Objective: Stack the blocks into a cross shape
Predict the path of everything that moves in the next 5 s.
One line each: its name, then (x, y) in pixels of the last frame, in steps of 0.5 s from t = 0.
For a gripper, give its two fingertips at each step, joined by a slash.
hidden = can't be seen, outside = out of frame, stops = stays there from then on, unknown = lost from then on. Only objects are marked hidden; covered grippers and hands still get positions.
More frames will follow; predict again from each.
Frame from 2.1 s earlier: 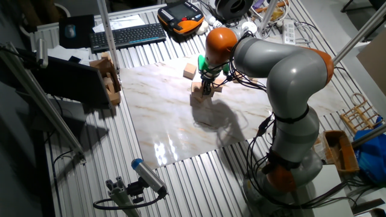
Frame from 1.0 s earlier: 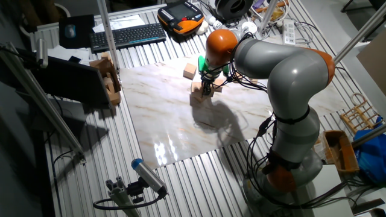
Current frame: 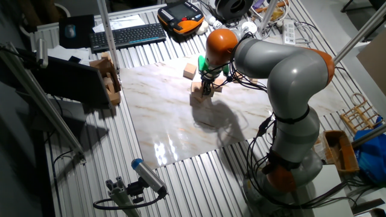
wooden cube block: (207, 90) (207, 91) (208, 92) (211, 96) (214, 100) (217, 104) stops
gripper: (203, 85)/(204, 94) (203, 85)/(204, 94) (203, 86)/(204, 95) (203, 84)/(203, 95) (203, 82)/(204, 96) (203, 82)/(204, 96) (204, 81)/(205, 95) (206, 81)/(208, 94) (208, 83)/(212, 96) (209, 84)/(215, 98) (210, 85)/(219, 98)

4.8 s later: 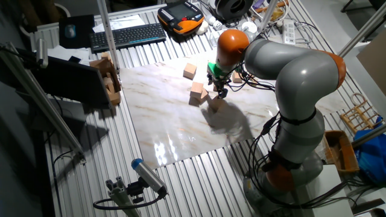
gripper: (209, 85)/(217, 98) (210, 87)/(220, 98) (211, 89)/(222, 99) (212, 91)/(223, 101) (212, 91)/(223, 101) (213, 92)/(222, 101) (212, 92)/(222, 101) (214, 94)/(225, 104) stops

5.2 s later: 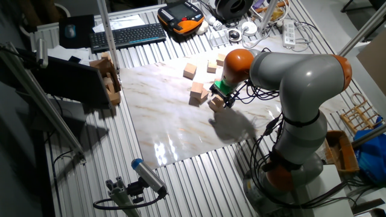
wooden cube block: (217, 104) (217, 104) (217, 104) (217, 104) (217, 104) (218, 103) (218, 101) (218, 100) (218, 99) (218, 98) (218, 95)

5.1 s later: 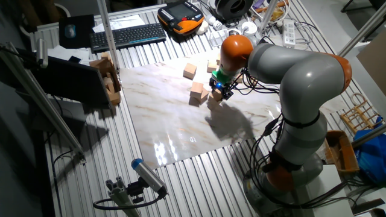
gripper: (213, 92)/(220, 99) (213, 92)/(220, 99) (213, 92)/(220, 99) (213, 91)/(220, 98) (214, 86)/(221, 93) (214, 83)/(219, 92) (215, 83)/(218, 92) (215, 83)/(217, 92) (215, 83)/(215, 93) (214, 84)/(213, 93) (213, 84)/(211, 93)

